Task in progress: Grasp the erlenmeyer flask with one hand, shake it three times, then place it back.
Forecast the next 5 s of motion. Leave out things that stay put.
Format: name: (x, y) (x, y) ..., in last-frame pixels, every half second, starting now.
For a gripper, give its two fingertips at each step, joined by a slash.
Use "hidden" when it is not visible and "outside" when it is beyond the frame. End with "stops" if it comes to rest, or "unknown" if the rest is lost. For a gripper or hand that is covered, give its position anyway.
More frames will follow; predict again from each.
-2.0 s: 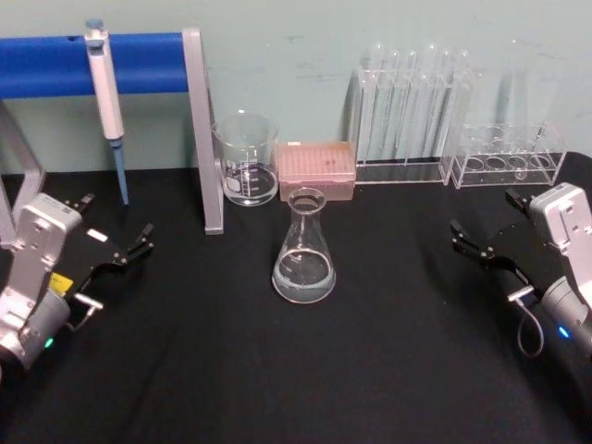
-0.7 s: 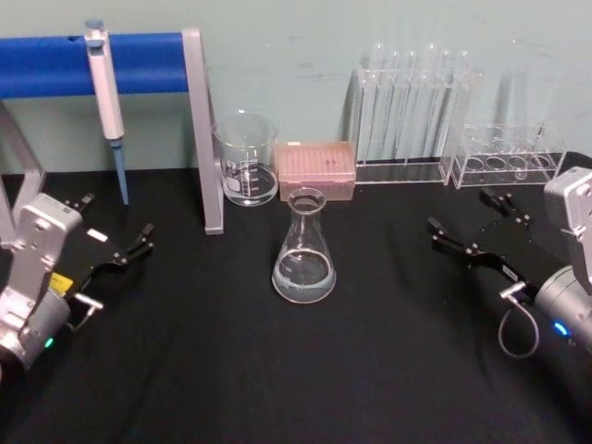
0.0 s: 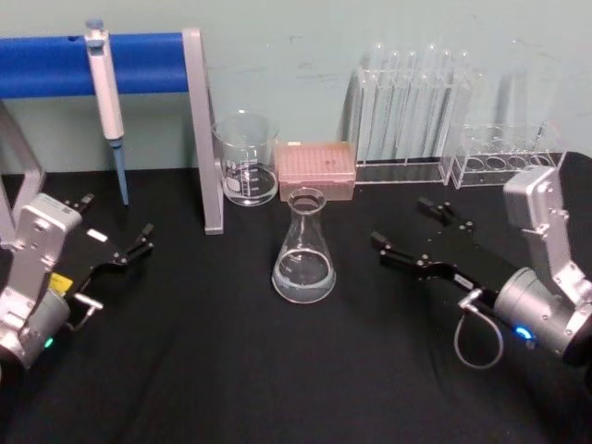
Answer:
glass erlenmeyer flask: (304, 249) (304, 249) (304, 249) (304, 249) (304, 249) (304, 249) (304, 249) (304, 249) (304, 249) (313, 235) (331, 210)
robot's right gripper: (378, 239)/(422, 206) (339, 246)/(381, 210) (308, 249)/(347, 213) (290, 241)/(329, 205) (283, 234)/(322, 199) (280, 228)/(320, 193) (277, 228)/(316, 193) (279, 225)/(313, 195) (287, 218)/(305, 202) (294, 206)/(312, 191) (317, 174)/(338, 158)

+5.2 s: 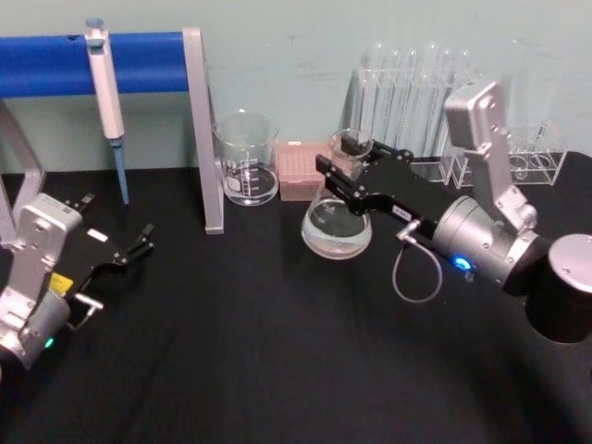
glass erlenmeyer flask: (340, 198) (356, 188) (359, 186) (350, 196) (329, 223) (311, 250) (302, 273) (297, 287) (310, 267) (344, 215) (378, 178)
robot's right gripper: (326, 161)/(347, 146) (344, 149)/(366, 133) (349, 146)/(371, 131) (338, 156)/(359, 139) (313, 188)/(331, 167) (293, 220)/(309, 195) (284, 246)/(296, 217) (278, 268)/(287, 236) (283, 239)/(296, 211) (328, 165)/(349, 147) (374, 132)/(399, 121)

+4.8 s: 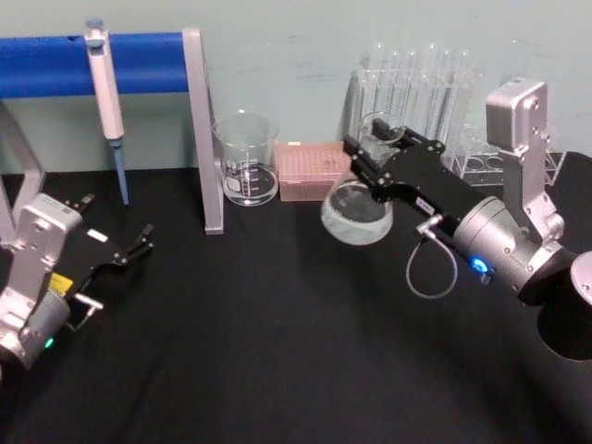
glass erlenmeyer flask: (364, 183) (398, 169) (413, 164) (399, 171) (370, 196) (338, 230) (310, 264) (305, 289) (305, 291) (314, 257) (350, 205)
robot's right gripper: (355, 142)/(379, 129) (397, 124)/(424, 116) (411, 121)/(438, 114) (399, 126)/(425, 118) (350, 155)/(373, 142) (311, 196)/(329, 175) (293, 232)/(307, 206) (288, 262)/(298, 233) (287, 270)/(295, 240) (295, 226)/(308, 201) (341, 160)/(363, 145)

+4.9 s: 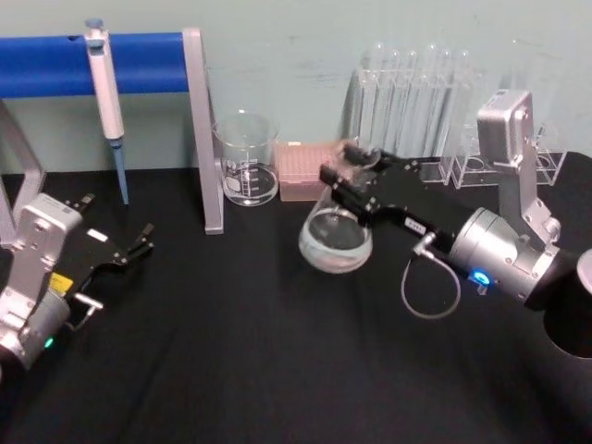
glass erlenmeyer flask: (341, 210) (384, 184) (412, 171) (408, 174) (389, 184) (360, 204) (345, 219) (335, 229) (326, 236) (315, 240) (306, 247)
robot's right gripper: (330, 170)/(351, 153) (380, 137)/(405, 128) (414, 126)/(440, 121) (414, 129)/(441, 123) (383, 142)/(407, 133) (346, 167)/(368, 152) (327, 185)/(347, 166) (319, 196)/(338, 177) (311, 204)/(329, 186) (297, 209)/(314, 191) (283, 217)/(299, 199)

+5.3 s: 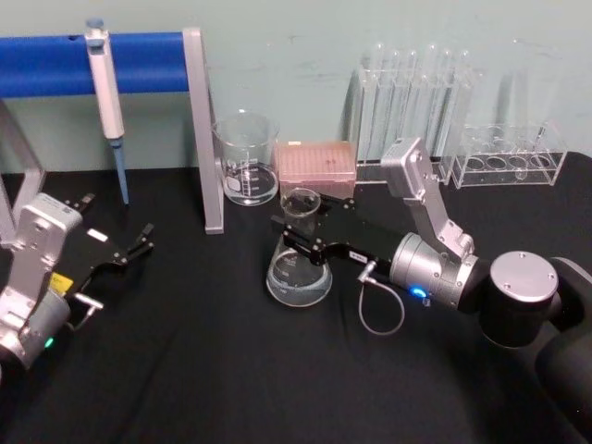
robot's right gripper: (280, 220)/(296, 202) (279, 225)/(295, 207) (279, 228)/(295, 210) (280, 228)/(296, 211) (277, 232)/(299, 208) (272, 240)/(306, 202) (280, 243)/(315, 204) (309, 254)/(344, 214) (342, 249)/(379, 211) (384, 198)/(431, 174) (407, 192)/(458, 175)

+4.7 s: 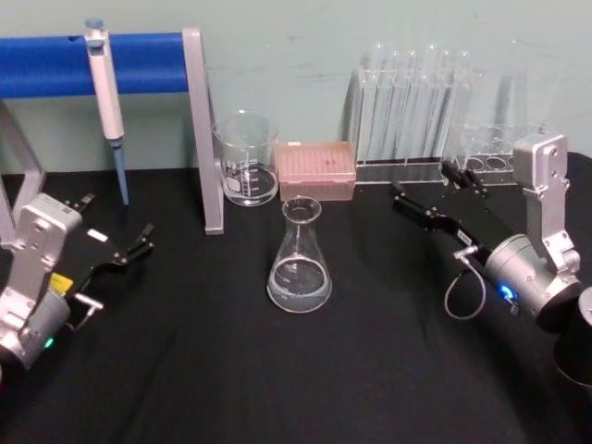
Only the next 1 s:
robot's right gripper: (399, 188)/(448, 169) (407, 197)/(458, 180) (407, 197)/(458, 180)

